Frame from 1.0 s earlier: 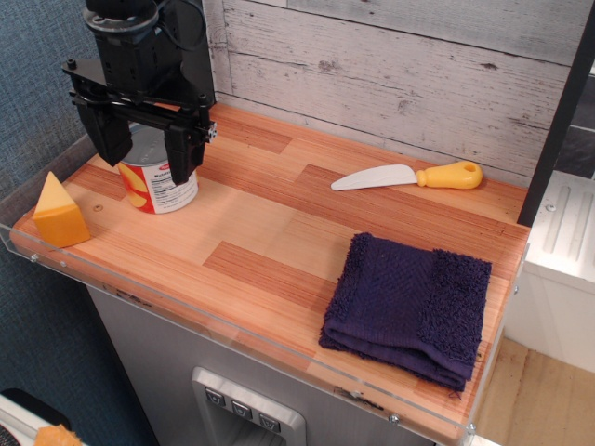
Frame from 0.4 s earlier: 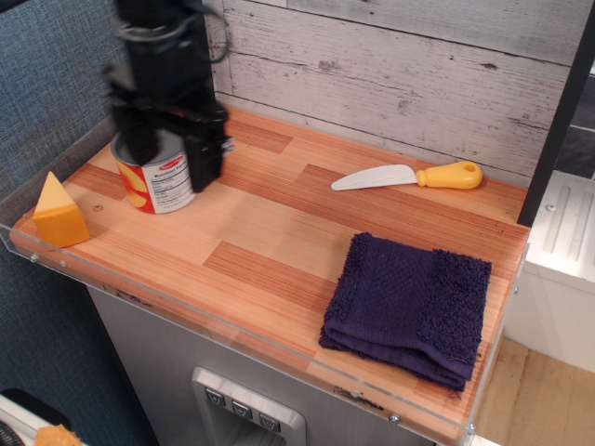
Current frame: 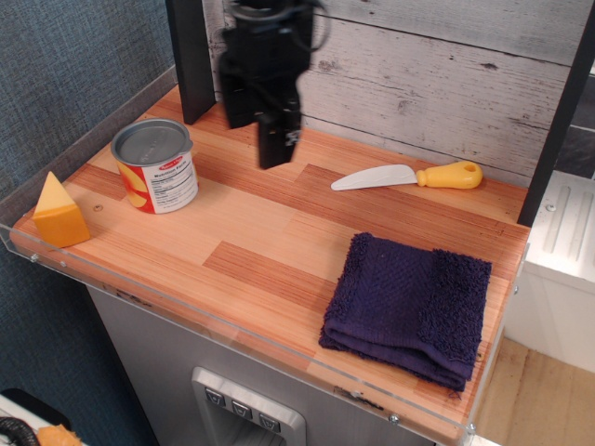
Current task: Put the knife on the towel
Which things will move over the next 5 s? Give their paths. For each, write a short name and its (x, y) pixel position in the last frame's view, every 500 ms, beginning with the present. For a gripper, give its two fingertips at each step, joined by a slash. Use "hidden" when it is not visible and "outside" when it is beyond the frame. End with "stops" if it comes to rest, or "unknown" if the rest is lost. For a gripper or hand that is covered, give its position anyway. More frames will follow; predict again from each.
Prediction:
yellow-handled toy knife: (411, 176) (411, 176) (411, 176) (405, 188) (400, 197) (402, 190) (379, 174) (362, 185) (344, 197) (364, 246) (393, 284)
black robot gripper: (241, 125)/(274, 165) (340, 134)/(342, 179) (415, 143)/(404, 185) (429, 172)/(422, 202) (433, 194)/(430, 214) (434, 187)/(431, 208) (415, 173)/(407, 193) (397, 195)/(378, 214) (380, 216)/(350, 234) (397, 275)/(354, 284) (425, 314)/(383, 322)

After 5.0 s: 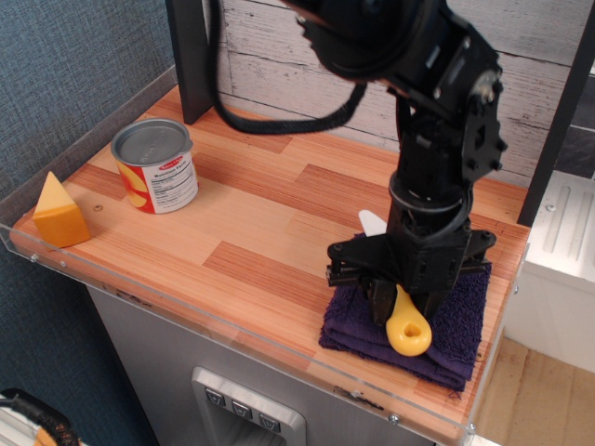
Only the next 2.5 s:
black robot gripper: (425, 314)/(383, 322) (428, 310)/(373, 321) (414, 254)/(348, 273) (363, 156)/(321, 188) (277, 85)/(264, 124) (187, 71)/(213, 104)

